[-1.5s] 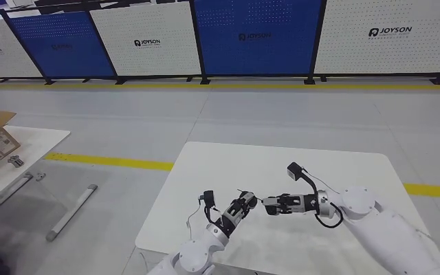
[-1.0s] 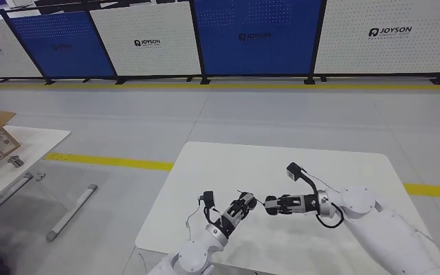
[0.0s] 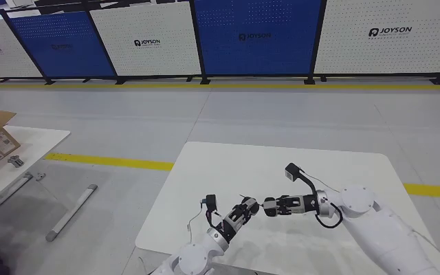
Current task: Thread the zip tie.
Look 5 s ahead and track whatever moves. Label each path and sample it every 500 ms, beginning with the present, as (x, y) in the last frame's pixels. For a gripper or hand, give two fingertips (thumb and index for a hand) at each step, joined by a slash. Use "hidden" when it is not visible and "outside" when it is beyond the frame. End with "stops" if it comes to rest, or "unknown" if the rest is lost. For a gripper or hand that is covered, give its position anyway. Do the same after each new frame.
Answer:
robot's left gripper: (255, 196)/(255, 196) (255, 198)/(255, 196) (258, 212)/(258, 194) (257, 209)/(254, 191) (257, 206)/(252, 187) (259, 204)/(252, 184) (255, 197)/(250, 181) (251, 196)/(251, 186) (248, 202)/(248, 187) (247, 204)/(247, 187) (250, 200)/(244, 182)

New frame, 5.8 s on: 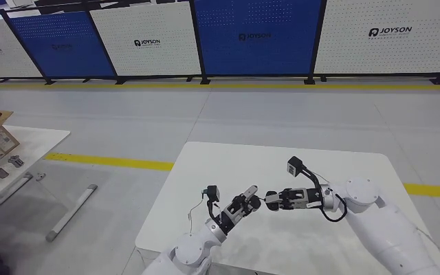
black zip tie: (254, 197) (254, 197) (254, 197) (254, 196) (253, 196) (245, 192) (241, 191) (235, 190) (226, 185) (216, 180) (218, 177)
robot's left gripper: (256, 196)/(255, 184) (255, 189)/(255, 189) (255, 197)/(254, 186) (256, 192)/(256, 192) (256, 192)/(256, 192) (243, 186)/(243, 186) (243, 186)/(243, 186) (235, 189)/(235, 189) (232, 180)/(232, 180) (215, 174)/(214, 174) (218, 168)/(218, 168)
robot's right gripper: (264, 200)/(264, 200) (264, 200)/(264, 200) (264, 200)/(264, 200) (264, 200)/(264, 200) (262, 199)/(262, 200) (282, 189)/(280, 206) stops

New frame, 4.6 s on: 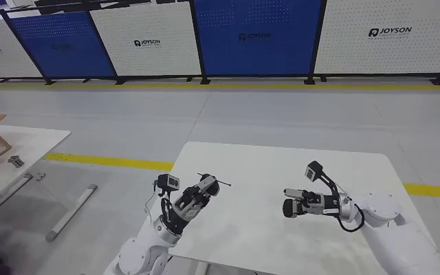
black zip tie: (214, 179) (220, 176) (228, 177) (244, 188) (235, 185) (226, 190) (222, 189) (222, 187) (223, 189) (227, 193) (235, 199)
robot's left gripper: (215, 174)/(214, 174) (216, 167)/(216, 167) (229, 172)/(229, 172) (248, 185)/(248, 185) (242, 186)/(242, 186) (224, 189)/(224, 189) (227, 187)/(227, 187) (208, 173)/(208, 173) (205, 175)/(205, 175) (233, 192)/(233, 192) (232, 191)/(232, 191)

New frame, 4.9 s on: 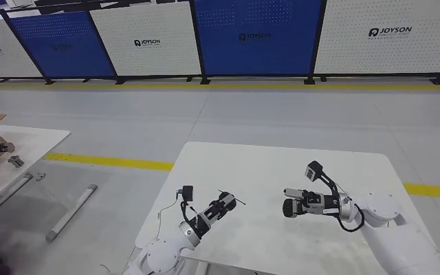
black zip tie: (232, 197) (245, 206) stops
small metal part: (16, 162) (17, 160) (15, 151) (13, 144) hidden hidden hidden hidden hidden hidden hidden
robot's left gripper: (234, 193)/(234, 192) (248, 202)/(248, 202) stops
robot's right gripper: (285, 190)/(282, 208) (285, 190)/(282, 208) (285, 190)/(282, 208) (285, 190)/(282, 208) (298, 196)/(297, 210) (318, 196)/(328, 214) (316, 196)/(329, 213) (342, 187)/(367, 210) (341, 188)/(367, 211) (335, 190)/(366, 209) (335, 190)/(366, 209)

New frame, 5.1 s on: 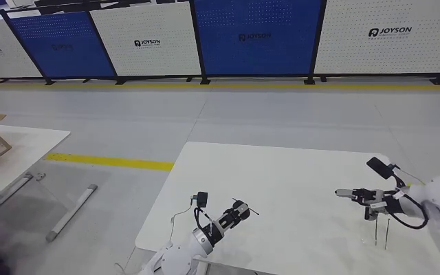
robot's right gripper: (336, 191)/(365, 212) (350, 200)/(373, 228) (349, 200)/(373, 227) (350, 212)/(382, 236) (350, 212)/(382, 236) (360, 197)/(390, 221) (366, 197)/(398, 221) (360, 212)/(398, 221) (359, 213)/(397, 221) (356, 208)/(391, 221) (355, 209)/(394, 225)

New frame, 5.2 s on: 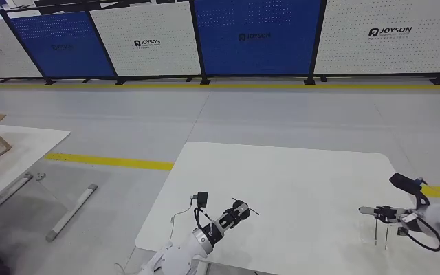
black zip tie: (376, 230) (376, 230) (376, 230) (376, 230) (376, 230) (376, 229) (376, 229) (375, 228) (377, 226) (383, 221) (389, 216)
robot's right gripper: (359, 208)/(399, 227) (364, 214)/(389, 225) (362, 220)/(386, 229) (363, 222)/(386, 232) (365, 223)/(383, 231) (364, 222)/(383, 230) (364, 223)/(382, 230) (372, 226)/(372, 226) (375, 226)/(375, 226) (382, 225)/(382, 225) (388, 217)/(388, 217)

